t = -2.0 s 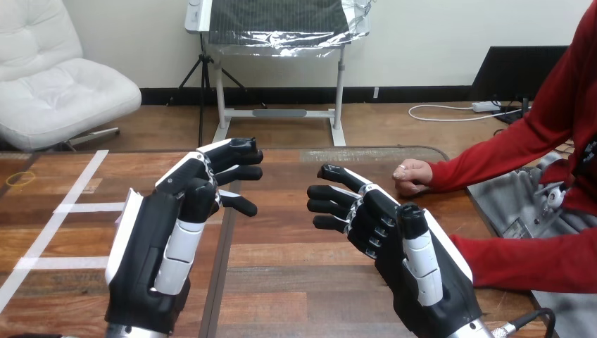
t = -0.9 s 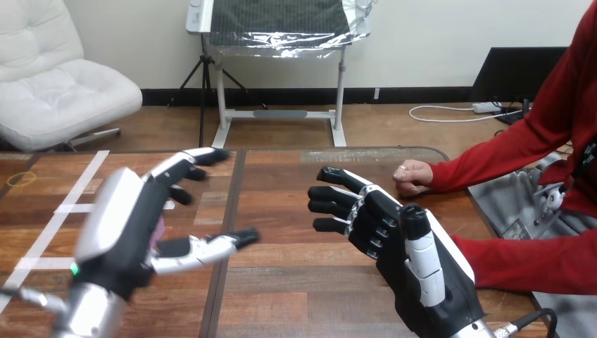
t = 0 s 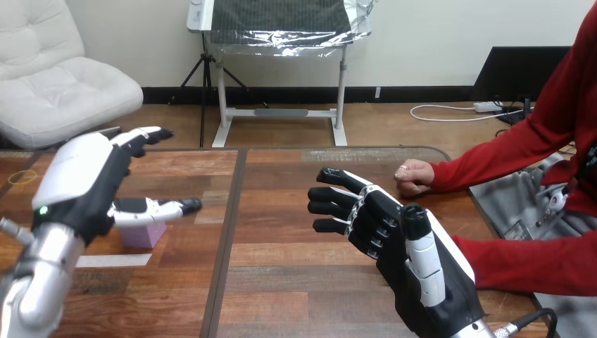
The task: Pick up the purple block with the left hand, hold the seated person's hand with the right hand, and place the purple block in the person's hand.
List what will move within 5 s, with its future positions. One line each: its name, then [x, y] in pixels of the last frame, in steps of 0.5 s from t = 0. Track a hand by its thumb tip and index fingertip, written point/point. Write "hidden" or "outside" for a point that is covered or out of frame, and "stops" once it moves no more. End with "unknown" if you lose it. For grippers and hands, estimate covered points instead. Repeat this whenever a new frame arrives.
purple block: [143, 226] [143, 226] [143, 226] [143, 226] [143, 226] [143, 226] [143, 229] [143, 232] [143, 234] [151, 236] [151, 235]
left robot hand: [201, 204]/[173, 134] [193, 205]/[166, 142] [194, 215]/[167, 160] [190, 226]/[163, 176] [177, 239]/[156, 190] [157, 258]/[152, 201] [155, 257]/[151, 204] [153, 256]/[149, 207] [151, 255]/[147, 210] [159, 256]/[150, 213] [159, 256]/[150, 212]

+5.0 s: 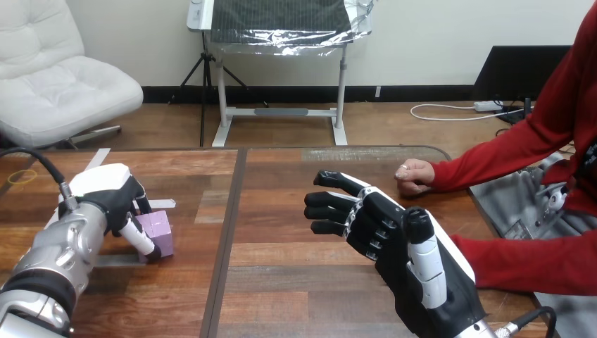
purple block: [151, 235] [158, 228] [180, 211] [204, 208] [216, 230] [227, 257] [231, 260] [233, 231] [230, 204] [227, 197] [227, 194]
left robot hand: [159, 256]/[150, 212] [165, 250]/[156, 206] [187, 233]/[177, 190] [210, 230]/[200, 187] [223, 253]/[213, 207] [234, 282]/[224, 232] [240, 286]/[228, 235] [243, 259]/[226, 204] [242, 234]/[223, 178] [239, 227]/[218, 170] [240, 223]/[218, 167]
right robot hand: [415, 212]/[314, 177] [407, 214]/[318, 179] [406, 204]/[338, 172] [398, 200]/[354, 179] [397, 212]/[374, 185] [399, 228]/[396, 190] [411, 246]/[417, 187] [428, 243]/[436, 177] [439, 224]/[450, 161] [448, 221]/[458, 156] [451, 247]/[454, 177]

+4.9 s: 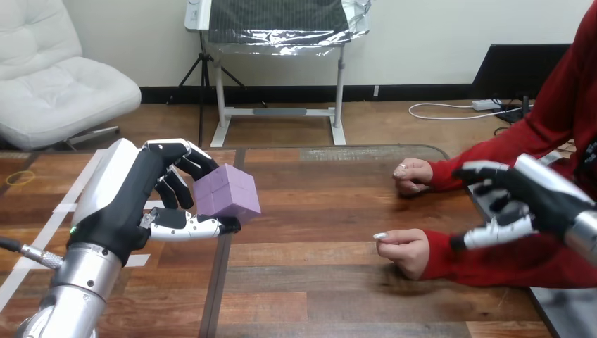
purple block: [228, 196] [222, 187] [217, 178] [204, 174] [197, 177] stops
left robot hand: [241, 225]/[219, 169] [237, 215]/[213, 160] [233, 205]/[207, 150] [221, 200]/[190, 149] [215, 202]/[183, 153] stops
right robot hand: [451, 243]/[453, 174] [455, 262]/[454, 192] [460, 282]/[455, 211] [458, 284]/[452, 214] [460, 288]/[453, 219] [461, 287]/[453, 226] [456, 281]/[451, 225] [451, 274]/[449, 224] [447, 272]/[448, 223] [443, 272]/[447, 222] [439, 271]/[446, 221]
human hand on the left: [376, 236]/[382, 249] [375, 236]/[382, 249] [375, 236]/[382, 249] [375, 236]/[382, 249] [374, 236]/[381, 249] [371, 237]/[380, 250] [368, 239]/[376, 251] [365, 240]/[373, 252] [363, 240]/[371, 252] stops

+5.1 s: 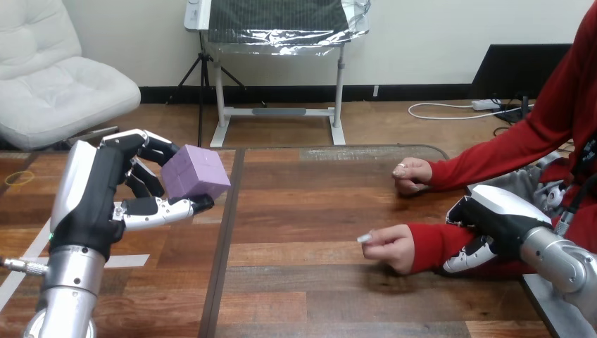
purple block: [196, 176] [197, 179] [203, 178] [216, 187] [228, 201] [243, 209] [263, 207] [287, 192] [314, 172] [329, 163] [334, 162]
left robot hand: [214, 201]/[181, 150] [215, 204]/[184, 155] [220, 202]/[190, 157] [232, 207]/[202, 168] [244, 218]/[213, 184] [258, 223]/[228, 193] [278, 220]/[246, 192] [302, 205]/[270, 178] [330, 188]/[297, 156] [345, 179]/[312, 147] [349, 178]/[317, 146]
right robot hand: [438, 271]/[446, 220] [430, 255]/[446, 209] [418, 240]/[438, 194] [409, 233]/[430, 188] [407, 239]/[426, 191] [403, 241]/[422, 192] [398, 242]/[417, 192] [395, 241]/[414, 190] [391, 235]/[411, 186] stops
human hand on the left: [359, 239]/[368, 252] [358, 208]/[364, 223] [352, 179]/[356, 195] [341, 173]/[346, 190] [335, 182]/[338, 199] [330, 185]/[327, 204] [327, 176]/[310, 209] [326, 169]/[300, 216] [333, 155]/[307, 209] [338, 150]/[321, 195] [338, 149]/[325, 191]

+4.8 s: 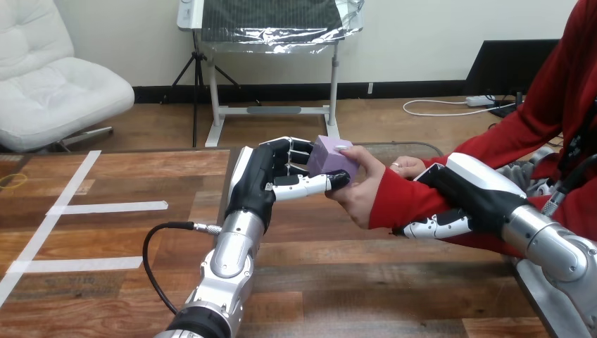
purple block: [333, 162] [335, 162] [337, 161] [337, 161] [334, 166] [331, 174] [327, 184] [326, 199] [325, 200] [328, 211] [334, 240]
left robot hand: [349, 177]/[316, 146] [350, 178]/[318, 146] [352, 177]/[320, 145] [352, 179]/[321, 145] [346, 172]/[320, 142] [335, 158]/[318, 137] [322, 145]/[314, 132] [306, 138]/[305, 128] [297, 138]/[297, 128] [279, 158]/[290, 147] [250, 208]/[280, 197]
right robot hand: [391, 232]/[412, 182] [391, 230]/[414, 181] [393, 229]/[416, 181] [393, 229]/[416, 181] [389, 228]/[408, 181] [382, 225]/[394, 181] [376, 223]/[382, 182] [374, 224]/[373, 188] [372, 220]/[369, 184] [371, 219]/[366, 180] [374, 237]/[361, 196]
human hand on the left: [338, 148]/[325, 191] [338, 149]/[326, 191] [341, 149]/[326, 191] [341, 151]/[326, 193] [339, 155]/[325, 197] [335, 162]/[323, 204] [331, 171]/[321, 213] [326, 186]/[322, 228] [326, 185]/[321, 229] [330, 197]/[326, 239] [339, 227]/[334, 269]

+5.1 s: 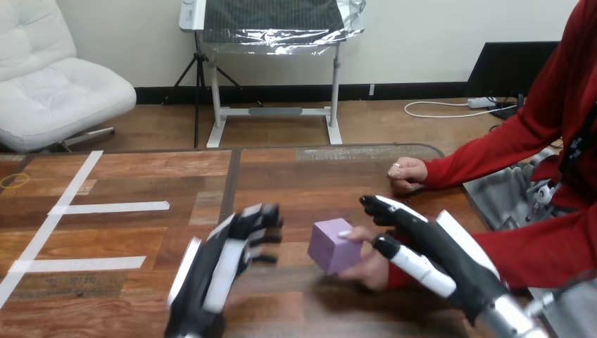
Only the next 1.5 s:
purple block: [335, 247] [332, 262] [326, 260] [333, 241]
left robot hand: [244, 219]/[278, 208] [205, 260]/[246, 247] [178, 251]/[220, 243] [174, 224]/[220, 208]
right robot hand: [375, 241]/[360, 200] [394, 233]/[364, 203] [411, 223]/[369, 199] [401, 230]/[346, 192]
human hand on the left: [340, 234]/[336, 275] [340, 259]/[335, 290] [330, 255]/[331, 288] [350, 235]/[333, 270]

